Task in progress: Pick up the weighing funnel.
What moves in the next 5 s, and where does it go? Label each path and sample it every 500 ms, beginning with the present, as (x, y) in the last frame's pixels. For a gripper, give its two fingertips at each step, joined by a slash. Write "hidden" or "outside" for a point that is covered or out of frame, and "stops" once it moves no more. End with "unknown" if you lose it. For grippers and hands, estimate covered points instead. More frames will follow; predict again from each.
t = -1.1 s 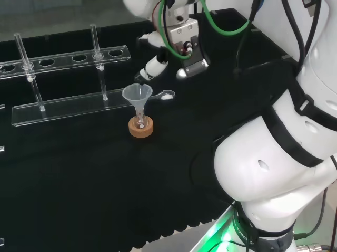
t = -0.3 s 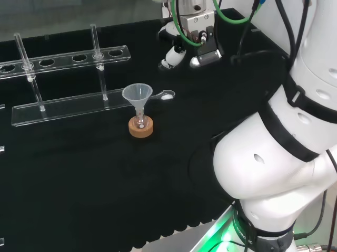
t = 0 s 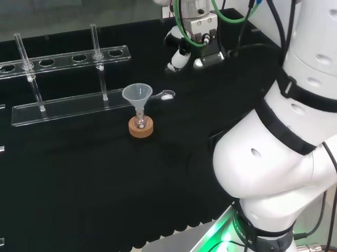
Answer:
robot gripper: (168, 74)/(167, 67) (171, 84)/(170, 77) (168, 95)/(167, 88) (167, 100)/(166, 92) (165, 102)/(165, 94) stops

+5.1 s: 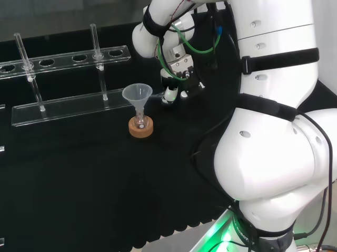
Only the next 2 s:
glass weighing funnel with white powder: (163, 96) (163, 95) (165, 91) (168, 85) (172, 77)
robot gripper: (166, 104)/(165, 97) (166, 103)/(166, 96) (168, 99)/(167, 92) (173, 93)/(172, 86) (176, 86)/(175, 79)

